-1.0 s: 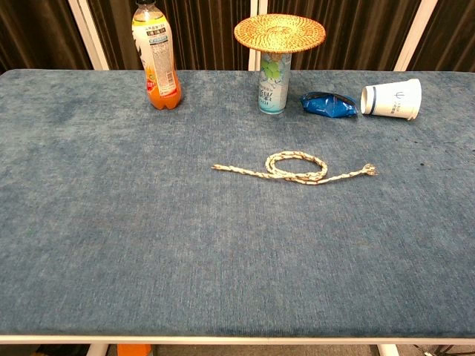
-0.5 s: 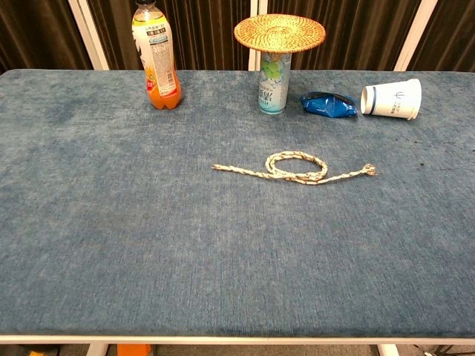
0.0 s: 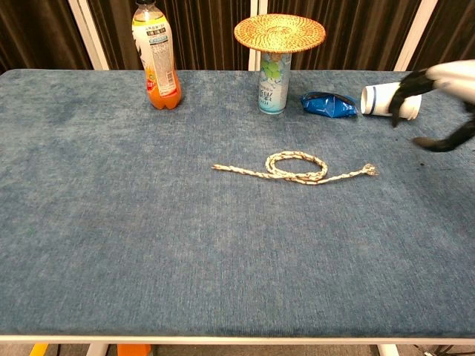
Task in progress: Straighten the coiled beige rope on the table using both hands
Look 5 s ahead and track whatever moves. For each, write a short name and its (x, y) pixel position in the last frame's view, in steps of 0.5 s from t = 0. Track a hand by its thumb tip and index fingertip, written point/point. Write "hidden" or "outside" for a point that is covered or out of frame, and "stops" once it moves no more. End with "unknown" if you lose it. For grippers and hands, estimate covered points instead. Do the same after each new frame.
beige braided rope: (295, 170) (295, 170) (295, 170) (298, 168) (311, 161) (322, 158) (323, 159) (323, 159) (325, 156) (314, 155) (282, 167)
left robot hand: outside outside outside outside (76, 156)/(105, 112) (179, 175)/(198, 147) (229, 174)/(237, 158) (240, 176)/(244, 168) (234, 171)/(237, 164) (166, 153)/(171, 146) (67, 145)/(70, 137)
right robot hand: (414, 141)/(394, 125) (370, 171)/(359, 159) (357, 177)/(351, 169) (360, 167)/(356, 163) (385, 133)/(380, 129) (403, 118)/(398, 113) (400, 122)/(396, 118) (402, 124)/(397, 119) (414, 123)/(409, 117) (439, 118)/(433, 111) outside

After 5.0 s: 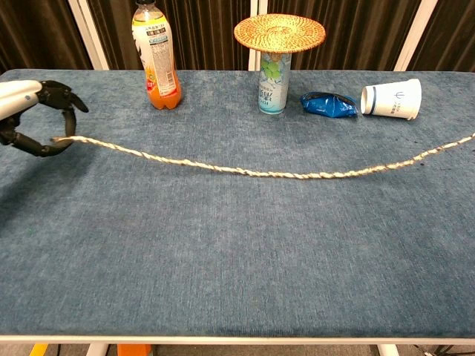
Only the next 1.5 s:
beige braided rope: (282, 167) (273, 156) (273, 174) (273, 174)
left robot hand: (67, 145)/(70, 137) (51, 157)/(54, 151) (56, 177)/(73, 141) outside

